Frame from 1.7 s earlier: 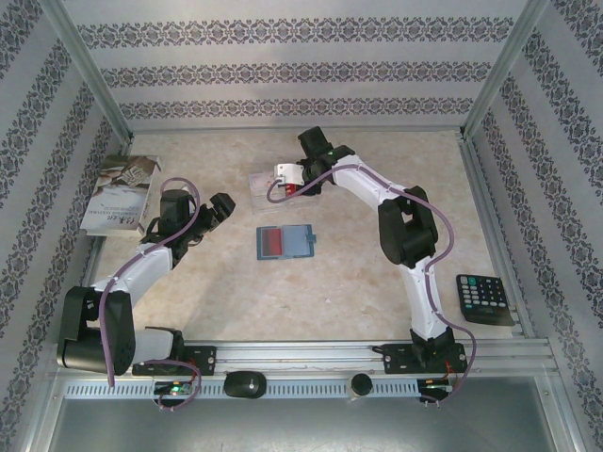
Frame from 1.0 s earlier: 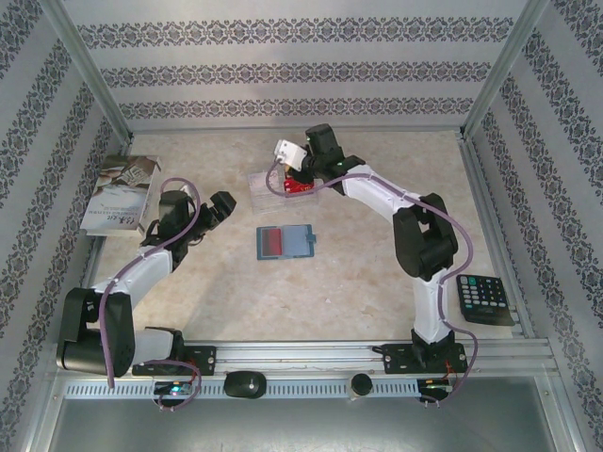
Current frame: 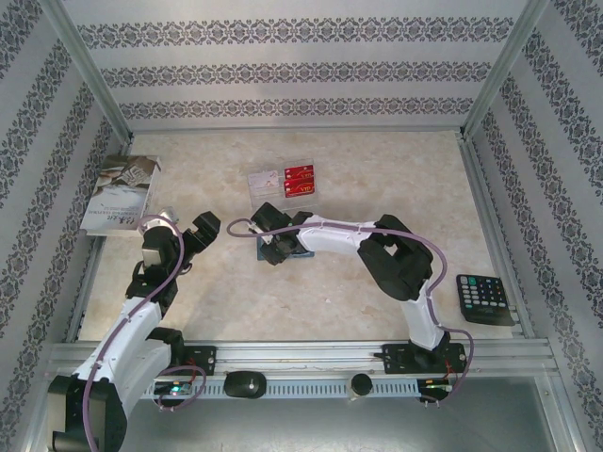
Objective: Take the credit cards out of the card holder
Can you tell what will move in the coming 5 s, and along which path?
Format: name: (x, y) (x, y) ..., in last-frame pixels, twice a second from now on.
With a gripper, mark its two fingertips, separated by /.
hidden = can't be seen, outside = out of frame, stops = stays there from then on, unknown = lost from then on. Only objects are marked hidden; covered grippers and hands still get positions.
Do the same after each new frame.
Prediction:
robot's left gripper: (195, 232)/(214, 216) (197, 236)/(217, 221) (204, 239)/(222, 227) (222, 247)/(240, 237) (218, 242)/(237, 232) (219, 241)/(238, 231) (221, 243)/(240, 234) (220, 242)/(239, 233) (222, 242)/(240, 234) (240, 243)/(248, 240) (257, 241)/(268, 239)
robot's right gripper: (271, 254)/(279, 246) (267, 248)/(277, 238) (270, 245)/(270, 245) (271, 236)/(278, 231) (278, 239)/(286, 233) (279, 238)/(279, 238) (276, 236)/(286, 231) (279, 234)/(287, 229) (279, 233)/(280, 233) stops

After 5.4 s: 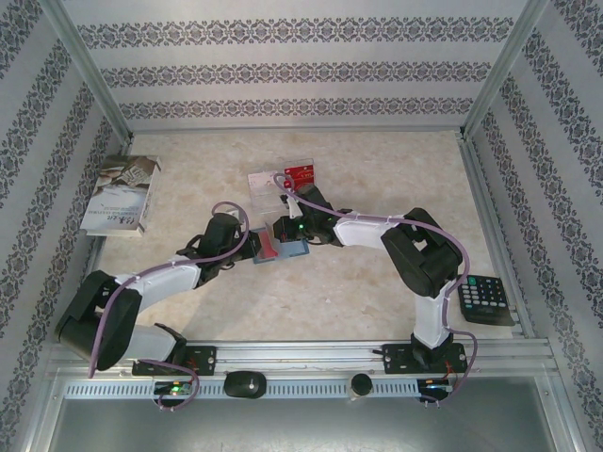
red VIP card: (267, 244) (276, 242) (285, 240) (284, 240) (283, 239) (281, 239) (280, 240) (272, 241) (262, 241) (263, 225) (264, 214)
robot's left gripper: (254, 241)/(258, 240) (265, 242)/(270, 241) (277, 238)/(287, 237) (263, 234)/(272, 232) (268, 238)/(276, 237) (268, 235)/(275, 233) (271, 232)/(272, 232) (262, 234)/(262, 234) (254, 232)/(254, 232) (253, 220)/(253, 220) (253, 205)/(253, 205)
robot's right gripper: (275, 231)/(275, 231) (274, 229)/(281, 229) (300, 212)/(309, 211) (290, 237)/(290, 237) (289, 238)/(289, 238) (286, 239)/(286, 239) (285, 241)/(285, 241) (286, 239)/(286, 239) (289, 237)/(293, 237) (282, 221)/(289, 219) (274, 216)/(278, 214)

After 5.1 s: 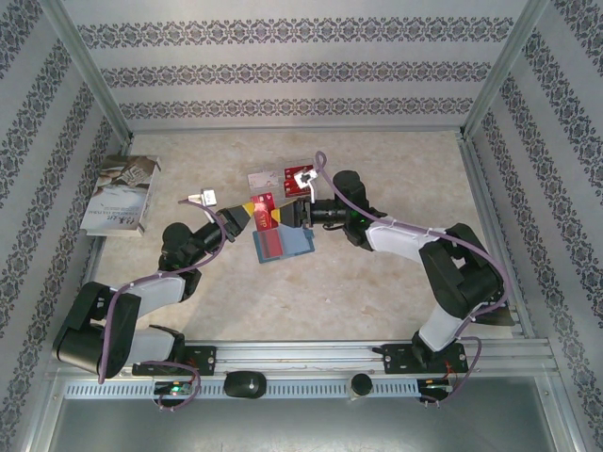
red VIP card: (265, 212) (271, 204) (287, 190) (293, 188) (296, 188) (298, 188) hidden hidden hidden (299, 186) hidden
robot's left gripper: (252, 204)/(252, 204) (248, 202)/(252, 201) (227, 206)/(239, 199) (221, 212)/(234, 201) (219, 216)/(233, 203) (219, 218)/(233, 204) (219, 218)/(233, 205) (218, 218)/(232, 204) (219, 219)/(233, 205) (217, 216)/(231, 203) (216, 218)/(227, 203)
robot's right gripper: (272, 214)/(276, 212) (276, 204)/(276, 204) (291, 185)/(291, 185) (302, 179)/(302, 179) (304, 185)/(304, 184) (299, 180)/(299, 180) (299, 185)/(299, 185) (300, 189)/(299, 189) (299, 188)/(299, 182) (298, 179)/(298, 172) (282, 160)/(288, 151)

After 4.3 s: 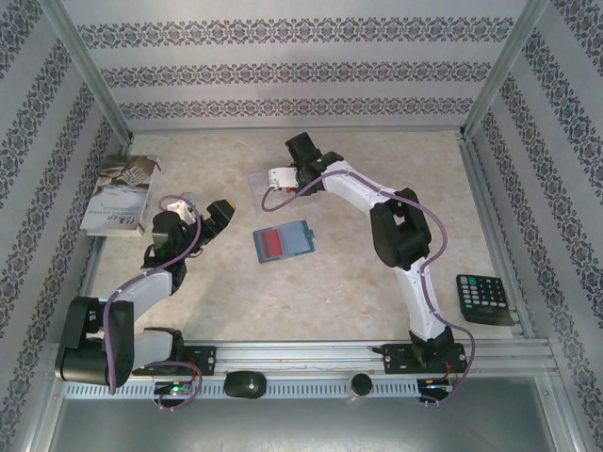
robot's left gripper: (219, 219)/(233, 205) (217, 215)/(230, 202) (211, 217)/(223, 203) (206, 228)/(220, 213) (206, 229)/(221, 215) (207, 230)/(222, 216) (209, 231)/(224, 217) (213, 237)/(228, 223) (213, 235)/(228, 222) (216, 234)/(230, 224) (224, 240)/(239, 230)
robot's right gripper: (299, 183)/(299, 177) (292, 163)/(293, 155) (274, 203)/(282, 197) (268, 257)/(275, 248) (267, 244)/(277, 233) (268, 243)/(274, 236) (268, 240)/(268, 240) (266, 241)/(274, 236) (272, 239)/(281, 231) (273, 236)/(273, 236) (272, 236)/(278, 233)

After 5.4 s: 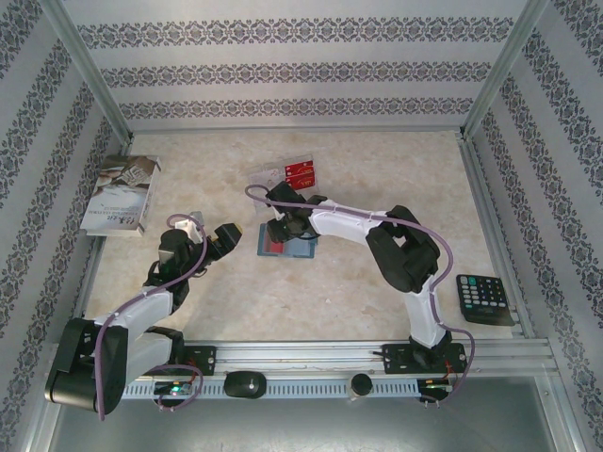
white card with red circles: (273, 240) (273, 240) (273, 239) (272, 240) (272, 240) (278, 241) (284, 241) stops
robot's left gripper: (225, 239)/(240, 228) (224, 239)/(240, 228) (225, 238)/(240, 228) (240, 240)/(253, 234) (258, 238)/(266, 234) (266, 236)/(269, 234) (288, 229)/(296, 226) (279, 225)/(290, 222) (276, 237)/(287, 234) (271, 238)/(282, 234) (272, 240)/(281, 238)
robot's right gripper: (275, 234)/(284, 231) (277, 235)/(287, 231) (280, 234)/(280, 234) (277, 237)/(277, 237) (275, 233)/(275, 233) (275, 227)/(281, 227) (302, 212)/(309, 212) (296, 233)/(296, 233) (291, 239)/(291, 239) (289, 234)/(289, 234) (292, 238)/(292, 238)

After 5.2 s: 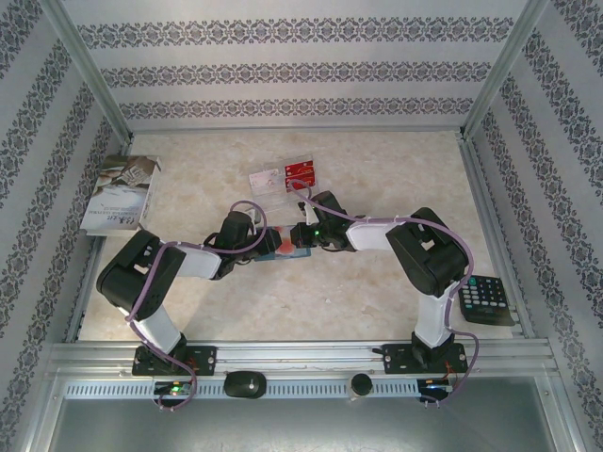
white card with red circles: (285, 240) (282, 239) (266, 235) (264, 218) (264, 210) (268, 191) (267, 181) (263, 187) hidden hidden hidden
robot's left gripper: (273, 240)/(280, 238) (278, 237)/(278, 237) (257, 233)/(257, 233) (256, 216)/(256, 216) (257, 209)/(257, 209) (219, 198)/(238, 194) (198, 218)/(220, 204) (202, 225)/(224, 211) (205, 229)/(227, 214) stops
robot's right gripper: (292, 238)/(292, 238) (292, 238)/(292, 238) (293, 237)/(294, 237) (278, 208)/(284, 205) (268, 208)/(269, 207) (275, 177)/(275, 177) (274, 182)/(274, 182) (272, 190)/(272, 190) (275, 191)/(275, 191) (273, 198)/(273, 198) (272, 196)/(272, 196)

